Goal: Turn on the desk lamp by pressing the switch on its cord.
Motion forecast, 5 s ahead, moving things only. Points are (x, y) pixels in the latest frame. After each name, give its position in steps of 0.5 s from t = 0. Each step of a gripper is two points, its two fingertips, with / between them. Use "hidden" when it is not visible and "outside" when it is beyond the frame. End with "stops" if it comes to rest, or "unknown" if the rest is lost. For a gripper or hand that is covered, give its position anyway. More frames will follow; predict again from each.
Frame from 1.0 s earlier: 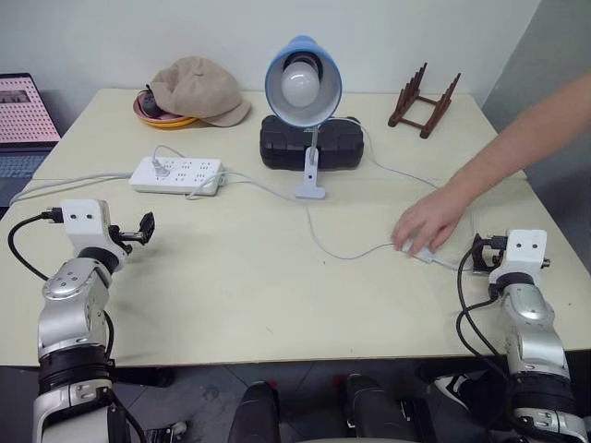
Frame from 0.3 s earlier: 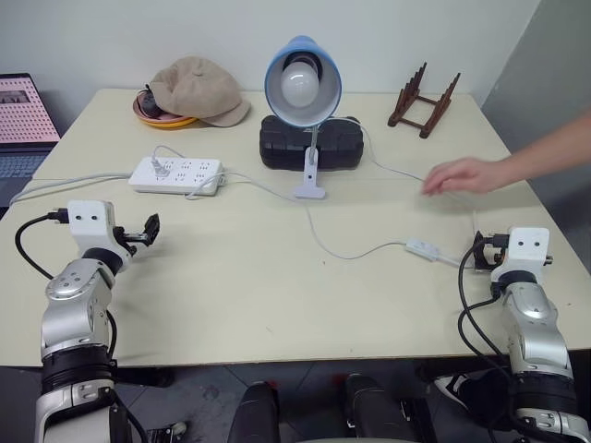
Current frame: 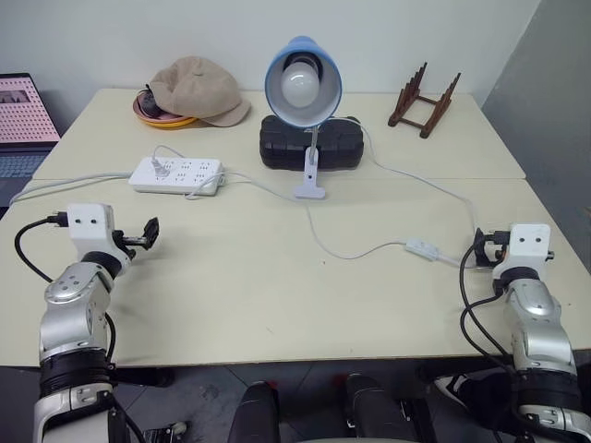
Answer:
white inline cord switch: (422, 249) (423, 249) (420, 247) (420, 247) (417, 249) (377, 209) (355, 198) (345, 205) (341, 207) (341, 211) (340, 214)
left gripper: (103, 220)/(156, 219) (207, 205)/(236, 231) (297, 230)/(304, 275) (298, 233)/(304, 277) (299, 233)/(306, 277) (290, 215)/(310, 231) (332, 207)/(336, 209) (340, 203)/(344, 205) stops
right gripper: (478, 228)/(533, 230) (441, 239)/(470, 213) (415, 260)/(428, 231) (419, 263)/(430, 240) (419, 256)/(425, 245) (378, 219)/(384, 203) (355, 209)/(363, 193) (346, 217)/(353, 199) (342, 219)/(350, 201) (342, 223)/(349, 204) (340, 226)/(348, 207)

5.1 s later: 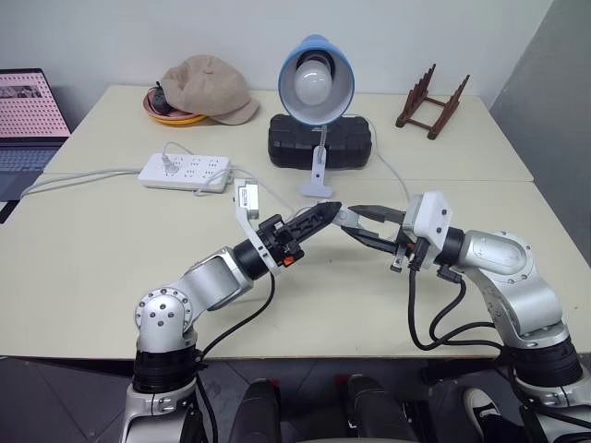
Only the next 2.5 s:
white inline cord switch: (340, 214) (339, 214) (339, 212) (339, 218) (338, 224) (338, 231)
left gripper: (338, 202)/(342, 204) (342, 206)/(345, 208) (336, 206)/(340, 208) (307, 202)/(316, 212) (270, 196)/(286, 218) (234, 191)/(257, 224)
right gripper: (340, 226)/(347, 208) (339, 226)/(346, 208) (340, 225)/(348, 207) (345, 230)/(354, 208) (352, 236)/(361, 209) (359, 242)/(368, 209)

